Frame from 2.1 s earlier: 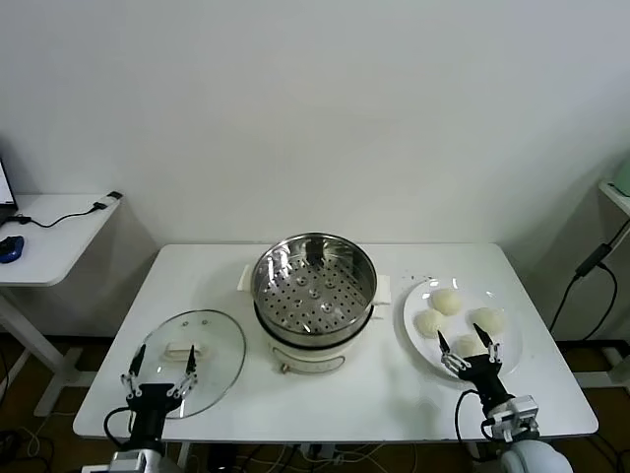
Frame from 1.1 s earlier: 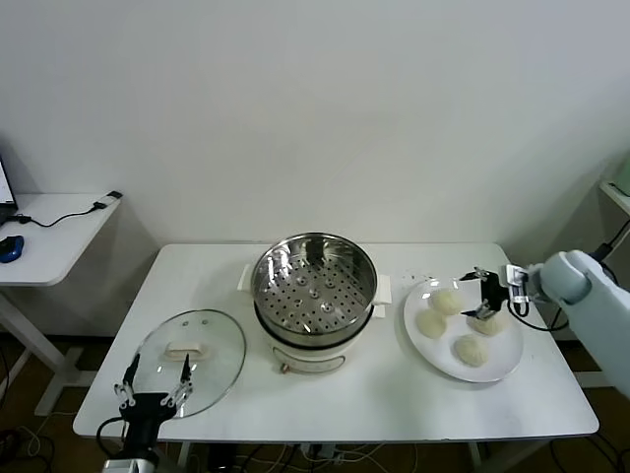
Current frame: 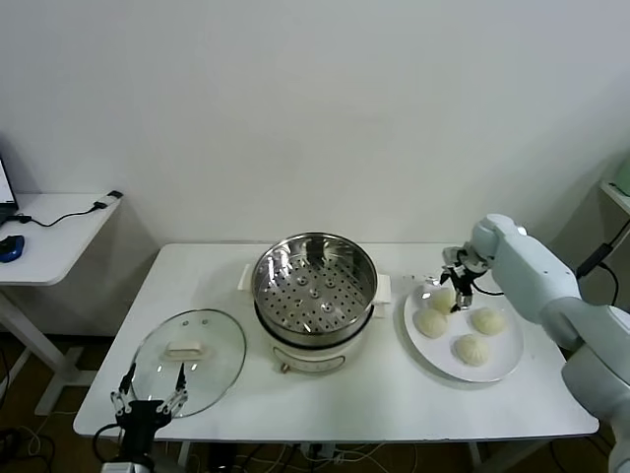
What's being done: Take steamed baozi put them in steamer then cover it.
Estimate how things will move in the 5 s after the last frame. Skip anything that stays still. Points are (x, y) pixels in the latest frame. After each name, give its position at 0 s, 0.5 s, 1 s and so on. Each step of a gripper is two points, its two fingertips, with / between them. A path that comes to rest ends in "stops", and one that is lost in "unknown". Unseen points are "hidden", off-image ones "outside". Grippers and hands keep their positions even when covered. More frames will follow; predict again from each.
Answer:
white baozi: (446, 301) (442, 301) (440, 291) (412, 225) (341, 213) (309, 250) (309, 257) (310, 263) stops
robot's left gripper: (135, 364)/(182, 363) (133, 368)/(180, 367) (133, 372)/(180, 372) (134, 377)/(182, 377) (136, 382)/(184, 382) (132, 383)/(180, 382) (132, 382)/(180, 381) (131, 382)/(179, 382) (136, 378)/(185, 378) (134, 381)/(183, 381) (133, 384)/(182, 384)
robot's right gripper: (443, 286)/(453, 315) (441, 291)/(450, 317) (440, 277)/(451, 300) (394, 213)/(416, 232) (320, 218)/(350, 224) (295, 256)/(324, 253) (294, 271)/(326, 267) (294, 257)/(329, 255) (349, 212)/(379, 236) (425, 249)/(437, 282) (442, 296)/(451, 327)

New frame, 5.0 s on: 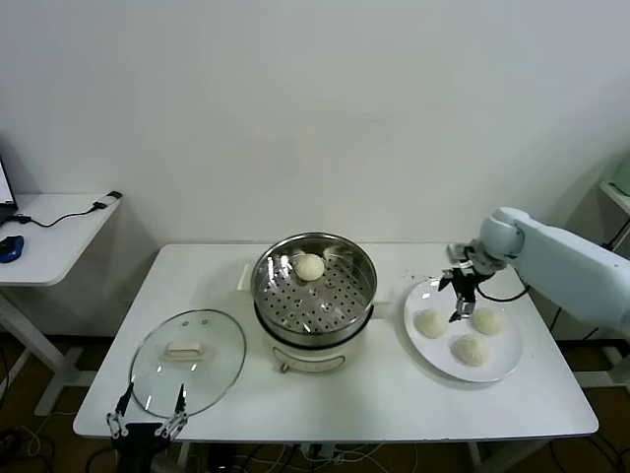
white baozi: (431, 322) (431, 322) (431, 314) (417, 274) (363, 226) (305, 245) (285, 288) (284, 293) stops
robot's right gripper: (442, 296)/(451, 327) (433, 310)/(441, 340) (430, 312)/(436, 337) (423, 259)/(428, 284) (352, 208)/(356, 234) (294, 244)/(297, 271) (285, 281)/(289, 308) (284, 281)/(289, 312) (330, 249)/(338, 281) (421, 268)/(432, 302) (471, 318)/(484, 352)

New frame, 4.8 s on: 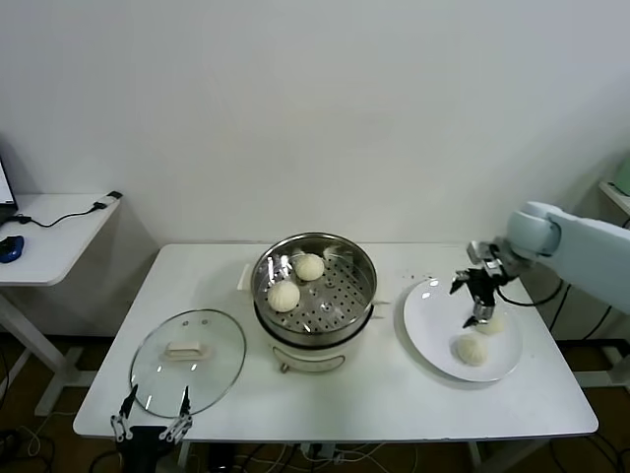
white baozi: (471, 349) (471, 349) (469, 347) (466, 345) (454, 297) (383, 239) (346, 284) (322, 314) (318, 319) stops
robot's left gripper: (137, 386)/(186, 386) (139, 387)/(189, 388) (136, 393)/(186, 394) (137, 393)/(186, 394) (139, 394)/(188, 395) (144, 391)/(192, 393) (139, 396)/(188, 398) (138, 399)/(186, 401) (140, 398)/(188, 400) (142, 394)/(191, 397) (145, 390)/(193, 393)
robot's right gripper: (458, 299)/(469, 333) (475, 329)/(488, 363) (467, 333)/(480, 364) (464, 333)/(475, 359) (442, 283)/(461, 305) (364, 236)/(392, 247) (319, 283)/(350, 285) (305, 324)/(336, 322) (299, 317)/(339, 314) (347, 247)/(382, 263) (443, 251)/(462, 281)

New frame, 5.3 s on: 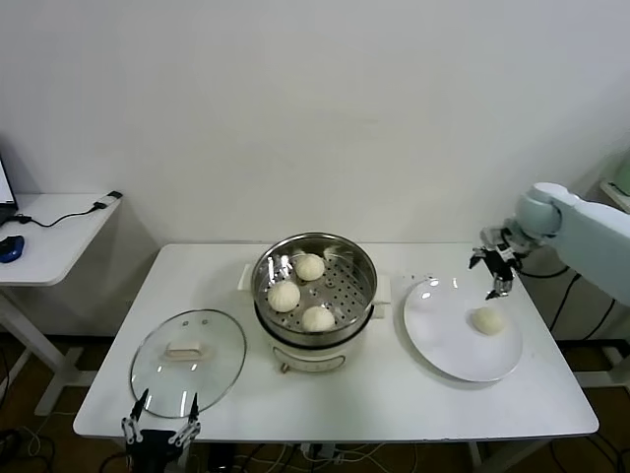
white baozi: (487, 320) (487, 320) (487, 320) (486, 319) (474, 302) (430, 251) (362, 224) (340, 266) (340, 282) stops
robot's left gripper: (147, 390)/(195, 393) (146, 393)/(193, 396) (143, 394)/(191, 397) (144, 396)/(192, 399) (145, 396)/(192, 399) (153, 390)/(200, 394) (162, 387)/(209, 391) (162, 384)/(208, 387) (162, 383)/(208, 386) (161, 381)/(207, 385) (162, 376)/(209, 380)
robot's right gripper: (477, 271)/(491, 303) (496, 299)/(508, 330) (489, 305)/(499, 335) (487, 310)/(496, 336) (480, 299)/(488, 324) (430, 233)/(435, 257) (358, 215)/(362, 241) (343, 258)/(350, 283) (342, 274)/(350, 299) (341, 267)/(351, 296) (340, 231)/(346, 264)

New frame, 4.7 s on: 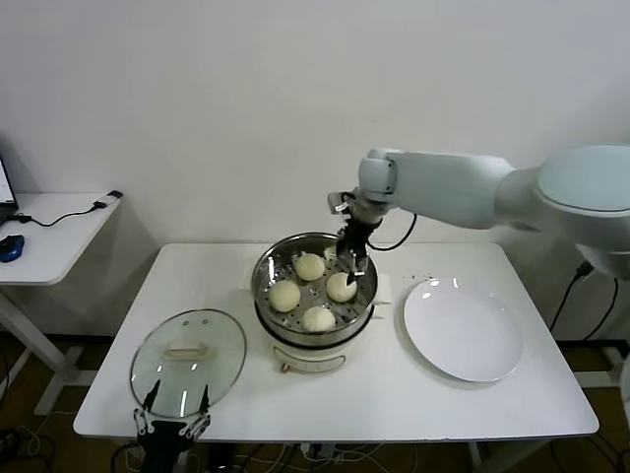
glass lid with white handle: (188, 364) (188, 364) (188, 364) (188, 364) (188, 364) (188, 364) (188, 364) (188, 362) (181, 356) (152, 340) (152, 299)
robot's left gripper: (160, 381)/(206, 385) (162, 374)/(209, 378) (155, 369)/(203, 375) (149, 342)/(188, 362) (180, 334)/(191, 360) (183, 333)/(187, 357) (182, 321)/(186, 344) (185, 324)/(187, 336) (184, 324)/(184, 326) (151, 307)/(152, 309) (138, 257)/(140, 260)
robot's right gripper: (340, 254)/(350, 284) (343, 221)/(343, 255) (370, 217)/(350, 246) (413, 245)/(384, 261) (458, 283)/(427, 291) (476, 299)/(443, 306) (479, 309)/(446, 315) (480, 316)/(447, 324) (479, 317)/(446, 326) (482, 314)/(449, 323) (480, 305)/(447, 315)

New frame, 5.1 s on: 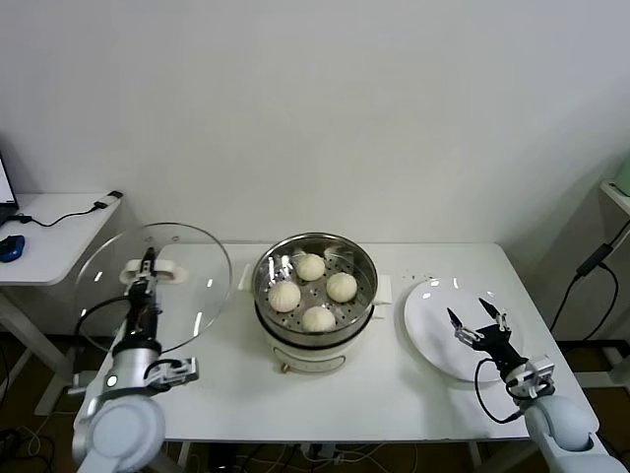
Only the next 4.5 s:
glass lid with white handle: (154, 290) (235, 272) (298, 272) (315, 278) stops
robot's left gripper: (148, 249)/(149, 252) (228, 232)/(229, 234) (299, 234)/(300, 237) (312, 240)/(312, 243) (313, 243)/(314, 246) (312, 245)/(313, 248) (308, 243)/(309, 254) (298, 240)/(306, 268) (245, 247)/(267, 274) (168, 290)/(210, 305)
robot's right gripper: (478, 303)/(446, 313) (477, 297)/(444, 306) (486, 298)/(453, 306) (487, 296)/(454, 305) (488, 297)/(456, 306) (489, 298)/(456, 306) (490, 298)/(457, 306) (491, 296)/(459, 304) (490, 297)/(457, 305) (485, 294)/(451, 302)

